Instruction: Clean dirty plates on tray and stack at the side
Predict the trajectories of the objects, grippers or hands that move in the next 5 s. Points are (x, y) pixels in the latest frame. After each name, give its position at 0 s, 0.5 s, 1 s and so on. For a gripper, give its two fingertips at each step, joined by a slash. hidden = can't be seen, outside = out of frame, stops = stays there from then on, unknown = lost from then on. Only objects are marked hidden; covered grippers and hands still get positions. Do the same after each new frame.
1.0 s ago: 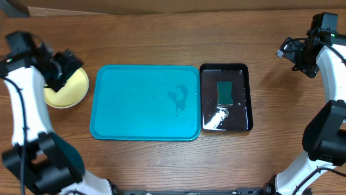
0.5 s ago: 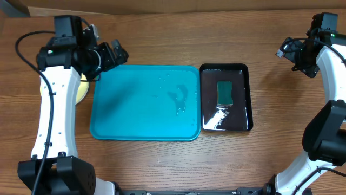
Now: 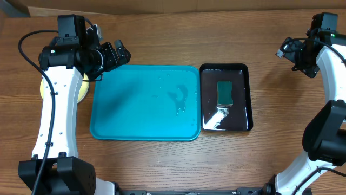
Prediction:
robot's right gripper: (280, 55)/(302, 69) (280, 55)/(303, 69) (280, 55)/(302, 69) (280, 55)/(302, 69) (280, 51)/(303, 65) (252, 33)/(284, 40) (307, 59)/(345, 62) (282, 102)/(310, 98) (256, 106)/(282, 105) (250, 109)/(277, 109) (250, 109)/(277, 109)

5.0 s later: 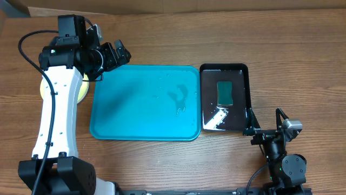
robot's left gripper: (106, 68)/(129, 55) (106, 68)/(129, 55) (107, 68)/(130, 55) (86, 66)/(116, 56) (80, 110)/(110, 104) (74, 108)/(108, 109) (93, 116)/(119, 111) stops

